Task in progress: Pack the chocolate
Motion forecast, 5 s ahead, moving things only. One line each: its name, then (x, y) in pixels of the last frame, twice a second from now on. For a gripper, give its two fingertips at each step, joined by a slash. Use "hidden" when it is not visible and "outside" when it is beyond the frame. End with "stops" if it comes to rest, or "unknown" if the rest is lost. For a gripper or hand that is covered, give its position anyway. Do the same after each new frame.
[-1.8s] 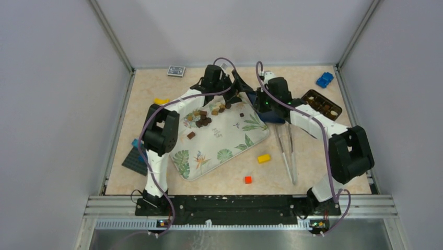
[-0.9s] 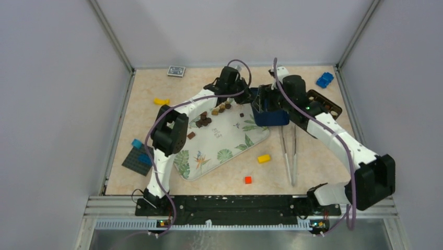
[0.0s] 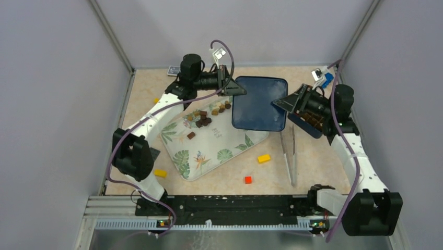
dark blue box lid: (260, 104) (260, 104) (308, 81) hidden (331, 85) (320, 103) (313, 107) (308, 109) (307, 110) stops
blue chocolate box with compartments: (315, 113) (315, 113) (315, 113) (315, 113) (315, 113) (312, 115) (307, 116) (302, 118) stops
robot's left gripper: (245, 91)/(246, 91) (245, 91)/(248, 90) (217, 90)/(229, 88) (206, 111)/(220, 111) (204, 117)/(218, 118) (202, 122)/(216, 122) (202, 124)/(216, 123) (204, 127)/(217, 126) (205, 127)/(218, 127) (221, 123)/(233, 121) (263, 121)/(276, 119)
robot's right gripper: (274, 101)/(279, 101) (274, 102)/(274, 102) (310, 70)/(312, 70) (333, 75)/(335, 75) (328, 77)/(329, 76) (318, 98)/(318, 97) (309, 104)/(310, 103) (297, 113)/(299, 111) (283, 118)/(296, 106) (286, 101)/(305, 93) (314, 85)/(328, 92)

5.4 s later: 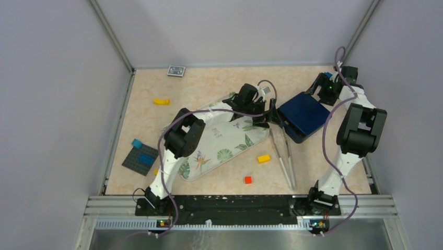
robot's left gripper: (271, 127)/(283, 124) (277, 123)/(288, 119) (277, 123)/(288, 119) (276, 123)/(288, 119) (273, 122)/(285, 118) (266, 112)/(277, 107) (270, 109)/(280, 103) (273, 110)/(283, 103) (282, 106)/(291, 99) (283, 108)/(292, 101) (279, 108)/(289, 102)
robot's right gripper: (306, 94)/(318, 101) (304, 95)/(316, 102) (303, 97)/(314, 104) (304, 95)/(316, 102) (303, 86)/(316, 92) (287, 110)/(298, 117) (285, 116)/(296, 122) (284, 117)/(293, 124) (297, 92)/(308, 99) (294, 89)/(301, 99) (299, 77)/(308, 85)

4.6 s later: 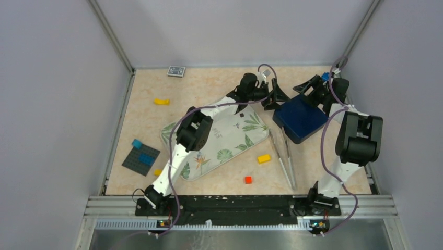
robot's left gripper: (282, 108)/(291, 101) (275, 108)/(285, 102) (231, 92)/(244, 88) (216, 116)/(231, 113) (209, 124)/(224, 124) (210, 135)/(224, 136) (210, 138)/(224, 140) (212, 137)/(226, 139) (215, 134)/(229, 135) (210, 131)/(225, 132) (205, 131)/(221, 131)
robot's right gripper: (294, 88)/(302, 98) (297, 76)/(308, 82) (275, 88)/(288, 93) (270, 95)/(283, 100) (289, 77)/(306, 80) (301, 113)/(304, 113) (300, 123)/(302, 123) (309, 86)/(313, 87) (300, 98)/(303, 99) (308, 86)/(311, 86) (298, 128)/(302, 128)

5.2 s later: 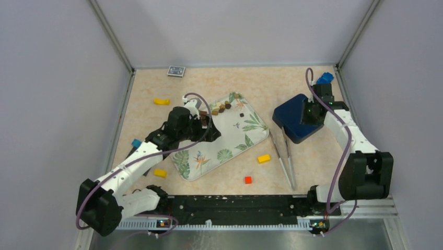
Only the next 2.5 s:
robot's left gripper: (204, 133)/(220, 134) (207, 133)/(223, 133) (208, 138)/(224, 138) (194, 125)/(212, 126) (172, 115)/(194, 117) (170, 121)/(191, 124)
robot's right gripper: (301, 122)/(305, 123) (304, 89)/(309, 90) (296, 94)/(302, 95) (308, 80)/(321, 83) (301, 102)/(322, 106) (302, 102)/(323, 106)

